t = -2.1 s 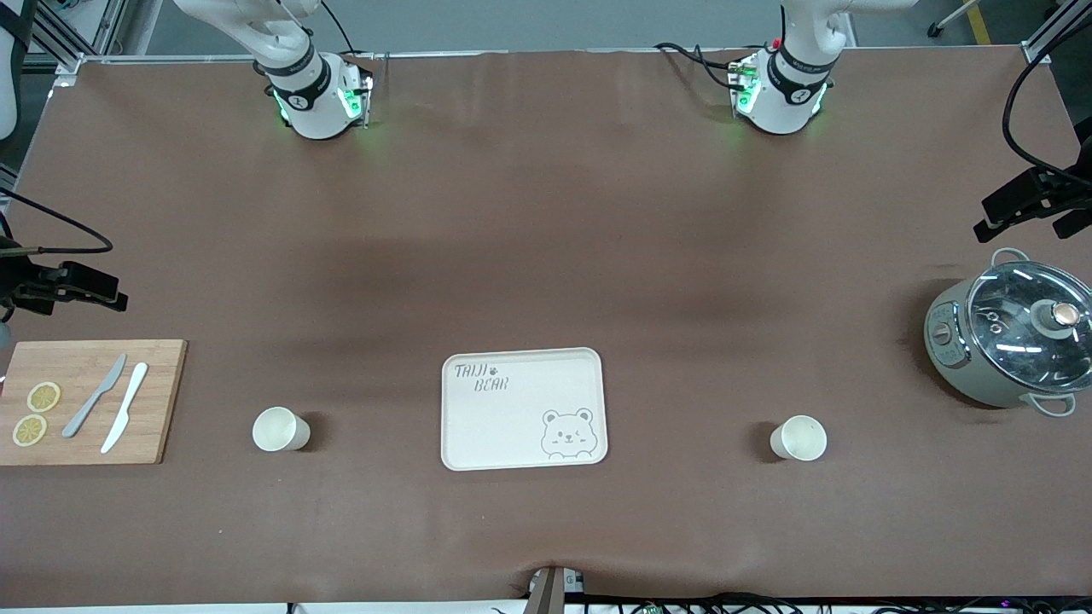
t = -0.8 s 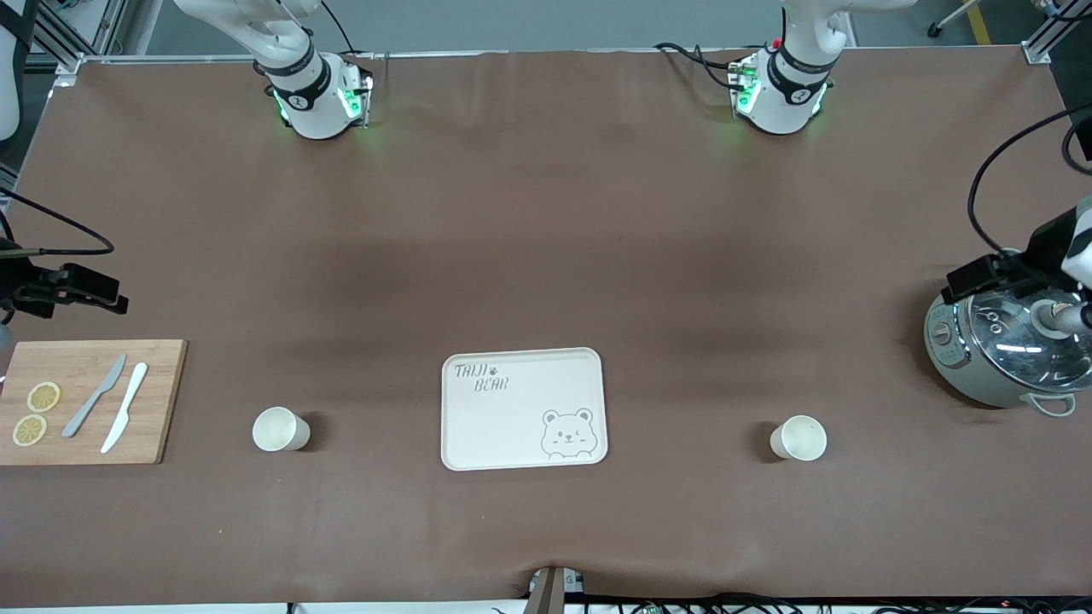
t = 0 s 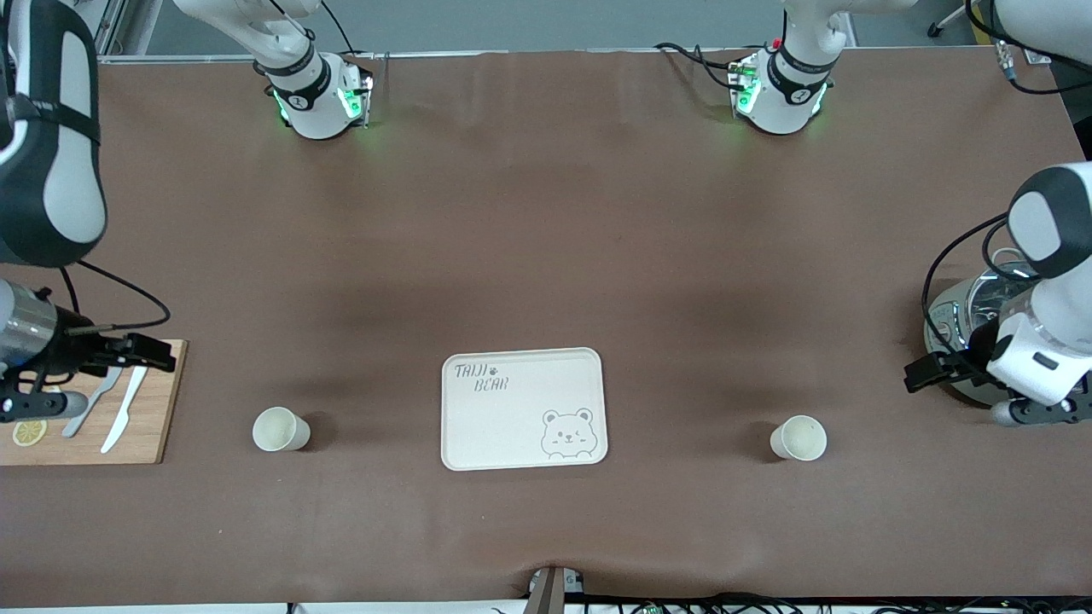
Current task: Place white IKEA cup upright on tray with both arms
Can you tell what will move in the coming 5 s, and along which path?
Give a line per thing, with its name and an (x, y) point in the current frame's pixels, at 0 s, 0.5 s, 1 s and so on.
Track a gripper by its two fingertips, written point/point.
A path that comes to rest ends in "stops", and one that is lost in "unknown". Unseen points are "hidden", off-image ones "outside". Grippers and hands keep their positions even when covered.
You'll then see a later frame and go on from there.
white cup: (282, 430) (282, 430) (282, 430) (282, 430) (282, 430) (282, 430) (282, 430) (283, 430) (289, 431) (295, 433) (322, 430)
white cup: (798, 438) (798, 438) (798, 438) (798, 438) (798, 438) (799, 439) (803, 444) (790, 450) (734, 436) (678, 422) (632, 410)
robot's left gripper: (911, 387)/(971, 380) (882, 420)/(937, 415) (841, 434)/(891, 428) (815, 442)/(863, 438) (797, 438)/(843, 434) (808, 441)/(832, 439) (817, 443)/(819, 443) (814, 453)/(815, 453) (754, 441)/(756, 441) (694, 424)/(695, 424) (642, 402)/(643, 401)
robot's right gripper: (109, 370)/(171, 365) (149, 405)/(205, 401) (189, 419)/(240, 415) (211, 424)/(261, 420) (221, 434)/(269, 430) (231, 441)/(278, 437) (234, 441)/(280, 437) (254, 440)/(277, 438) (266, 441)/(268, 441) (269, 441)/(271, 440) (301, 431)/(303, 431)

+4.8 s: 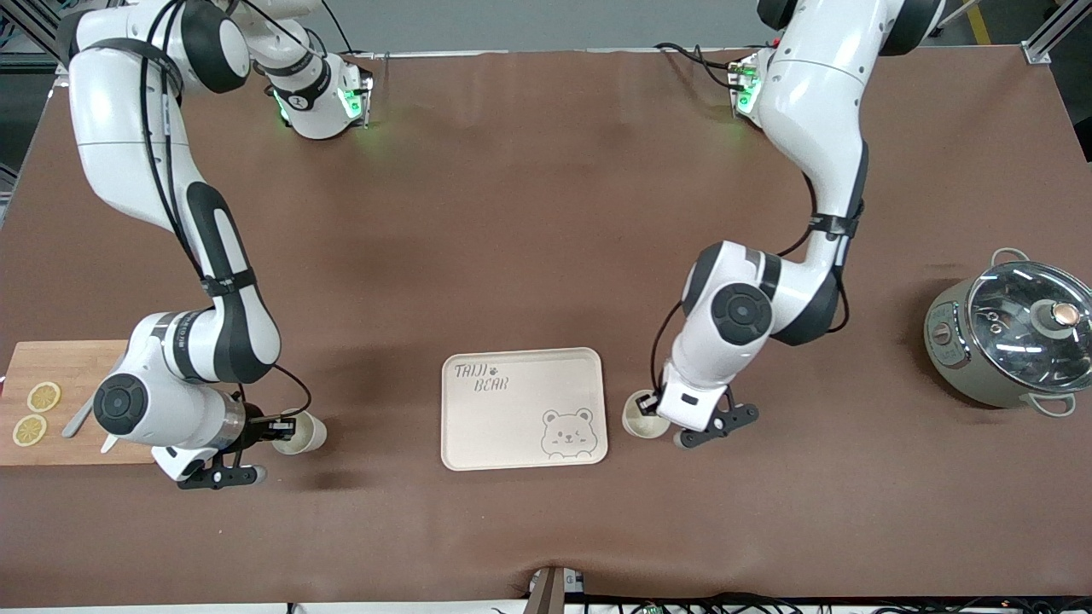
white cup: (299, 433) (354, 425) (426, 407) (476, 401) (479, 406) stops
white cup: (647, 414) (613, 404) (586, 396) (573, 392) stops
robot's left gripper: (661, 411)/(662, 411) (622, 396)/(623, 395) (599, 391)/(601, 390) (586, 391)/(592, 388) (572, 404)/(608, 388) (599, 425)/(643, 402) (667, 435)/(714, 414) (754, 421)/(806, 405) (832, 389)/(889, 382) (891, 342)/(953, 340) (929, 303)/(999, 301)
robot's right gripper: (285, 436)/(287, 435) (330, 426)/(332, 426) (425, 401)/(427, 401) (463, 399)/(465, 399) (466, 408)/(468, 408) (474, 406)/(476, 407) (464, 407)/(478, 411) (438, 405)/(483, 417) (406, 365)/(458, 380) (309, 281)/(371, 292) (128, 254)/(197, 254)

